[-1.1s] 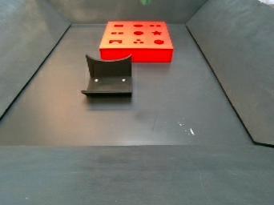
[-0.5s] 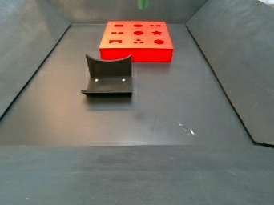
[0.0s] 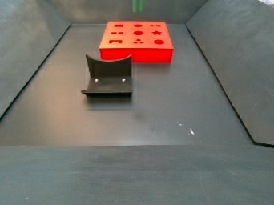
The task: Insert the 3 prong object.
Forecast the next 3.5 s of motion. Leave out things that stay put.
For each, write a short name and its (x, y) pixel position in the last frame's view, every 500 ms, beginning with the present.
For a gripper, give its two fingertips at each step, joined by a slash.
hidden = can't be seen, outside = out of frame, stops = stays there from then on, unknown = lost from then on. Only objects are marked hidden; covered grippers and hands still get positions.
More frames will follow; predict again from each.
green three-prong peg: (138, 6) (140, 9) (137, 12) (135, 14) (136, 17) (138, 19) (140, 21) (140, 23)
robot gripper: outside outside outside outside outside (131, 1)/(145, 2) (133, 4)/(148, 6) (133, 7)/(147, 10)

